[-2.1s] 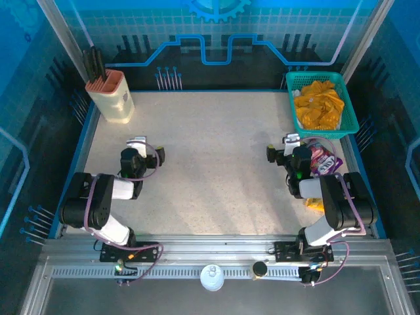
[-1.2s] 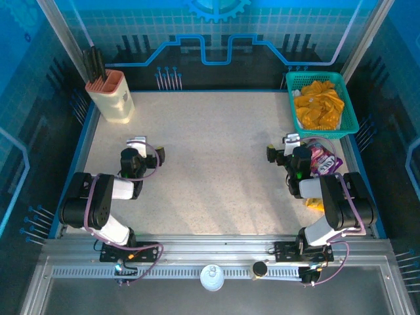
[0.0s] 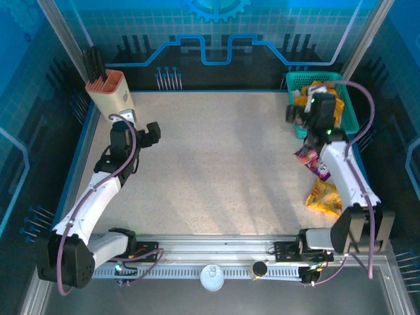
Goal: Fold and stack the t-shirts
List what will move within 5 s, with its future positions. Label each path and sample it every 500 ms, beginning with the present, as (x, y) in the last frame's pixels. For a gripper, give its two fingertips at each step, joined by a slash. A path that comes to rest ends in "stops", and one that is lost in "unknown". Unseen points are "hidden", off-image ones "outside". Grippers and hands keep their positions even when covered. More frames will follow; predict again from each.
orange t-shirt: (318, 106) (318, 106) (318, 106) (318, 105) (310, 101) (273, 113) (252, 140) (251, 150) (253, 152) (254, 152) (251, 156)
robot's left gripper: (128, 131)/(152, 125) (139, 131)/(163, 128) (148, 130)/(172, 130) (152, 129)/(176, 130) (153, 124)/(178, 127) (148, 121)/(174, 125) (148, 129)/(173, 134) (159, 137)/(183, 142) (193, 156)/(215, 161) (212, 160)/(230, 166) (228, 178)/(229, 178)
robot's right gripper: (293, 109)/(317, 111) (315, 96)/(332, 100) (303, 106)/(317, 110) (307, 107)/(307, 108) (324, 73)/(324, 73) (264, 83)/(265, 82) (208, 135)/(209, 135) (216, 141)/(231, 142) (258, 149)/(279, 156) (271, 137)/(291, 148) (260, 131)/(260, 131)

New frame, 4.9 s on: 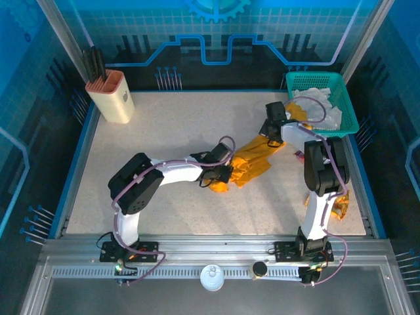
orange t-shirt: (254, 153) (238, 167) (235, 167) (235, 166) (234, 167) (225, 162) (218, 158) (216, 157) (213, 159) (210, 166) (207, 173)
robot's left gripper: (226, 173)/(226, 173) (240, 188)/(248, 194) (205, 149)/(228, 162) (199, 130)/(221, 134) (207, 133)/(212, 133) (181, 133)/(182, 133) (173, 154)/(174, 153) (173, 152)/(174, 152) (169, 152)/(169, 152) (171, 159)/(172, 159) (142, 194)/(154, 182)
robot's right gripper: (270, 133)/(270, 133) (207, 128)/(207, 128) (228, 127)/(247, 130) (256, 160)/(275, 167) (249, 186)/(256, 189) (259, 157)/(261, 157) (230, 168)/(246, 164) (236, 184)/(239, 183) (273, 153)/(273, 153) (276, 169)/(288, 172) (268, 169)/(282, 171)

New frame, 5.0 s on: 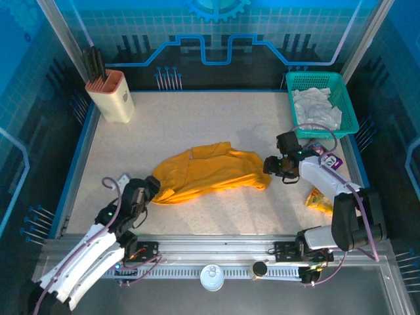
robot's left gripper: (141, 194)/(154, 181) (164, 161)/(179, 158) (179, 166)/(191, 166) (183, 162)/(193, 162) (181, 155)/(190, 155) (185, 156)/(186, 156) (168, 139)/(168, 139) (131, 146)/(131, 146) (109, 153)/(129, 145) (155, 170)/(176, 169) (154, 175)/(154, 175)
robot's right gripper: (268, 169)/(281, 171) (251, 158)/(261, 160) (245, 159)/(250, 160) (244, 162)/(247, 163) (244, 163)/(245, 163) (243, 162)/(244, 163) (252, 161)/(252, 161) (275, 163)/(275, 163) (258, 152)/(265, 154) (242, 152)/(259, 150) (250, 153)/(252, 152)

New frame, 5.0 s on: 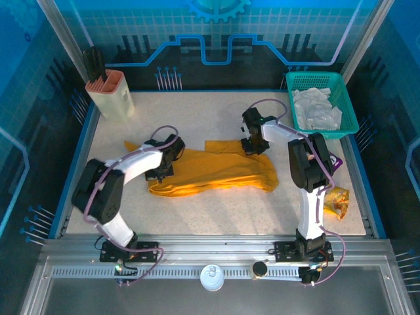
orange t-shirt: (205, 169) (207, 166) (210, 169) (210, 169) (212, 165) (218, 156) (221, 152) stops
robot's left gripper: (154, 175)/(155, 175) (131, 184)/(131, 184) (123, 194)/(140, 176) (127, 183)/(146, 168) (127, 179)/(147, 165) (127, 174)/(148, 161) (139, 168)/(159, 160) (144, 172)/(164, 166) (156, 181)/(175, 177) (158, 185)/(176, 181) (153, 171)/(172, 168)
robot's right gripper: (250, 153)/(252, 152) (273, 150)/(273, 150) (273, 155)/(282, 156) (235, 133)/(247, 132) (233, 137)/(240, 136) (238, 121)/(244, 122) (241, 113)/(249, 117) (237, 131)/(251, 129) (245, 183)/(254, 181) (250, 176)/(259, 173) (250, 169)/(264, 164)

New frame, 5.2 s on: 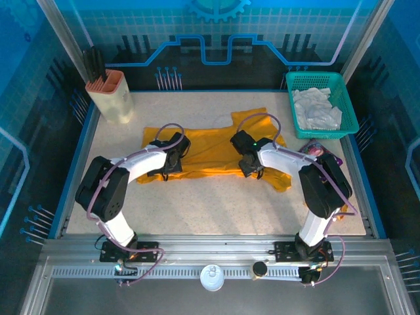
orange t-shirt: (220, 152) (219, 149) (218, 147) (217, 146) (217, 146) (217, 146) (219, 150) (220, 155) (221, 160) stops
robot's left gripper: (152, 170)/(171, 167) (163, 159)/(164, 159) (162, 138)/(162, 138) (158, 138)/(171, 136) (153, 152)/(168, 149) (153, 153)/(168, 151) (151, 159)/(166, 156) (132, 178)/(144, 174) (133, 180)/(142, 175) (138, 182)/(143, 179) (138, 178)/(138, 178)
robot's right gripper: (250, 169)/(263, 162) (253, 158)/(253, 158) (251, 140)/(252, 140) (245, 153)/(253, 149) (233, 163)/(240, 158) (235, 159)/(236, 158) (242, 180)/(242, 180) (244, 205)/(244, 205) (244, 213)/(244, 213) stops

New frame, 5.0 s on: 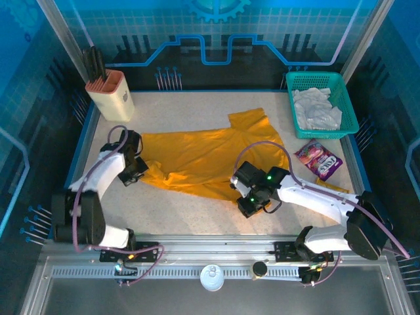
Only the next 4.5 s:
orange t-shirt: (219, 161) (218, 164) (217, 164) (217, 161) (219, 155) (216, 156) (216, 156) (216, 156) (211, 157) (208, 157)
robot's left gripper: (137, 178)/(138, 178) (131, 187)/(132, 187) (136, 190)/(136, 190) (139, 190)/(139, 190) (139, 195)/(140, 195) (128, 185)/(140, 173) (155, 143)/(155, 143) (159, 130)/(159, 130) (150, 129)/(150, 129) (145, 125)/(151, 124)
robot's right gripper: (243, 211)/(244, 210) (216, 186)/(223, 182) (202, 151)/(202, 151) (202, 139)/(203, 139) (210, 128)/(211, 128) (208, 130)/(216, 132) (226, 160)/(227, 160) (236, 177)/(237, 177) (269, 182)/(277, 185) (270, 185)/(280, 189)

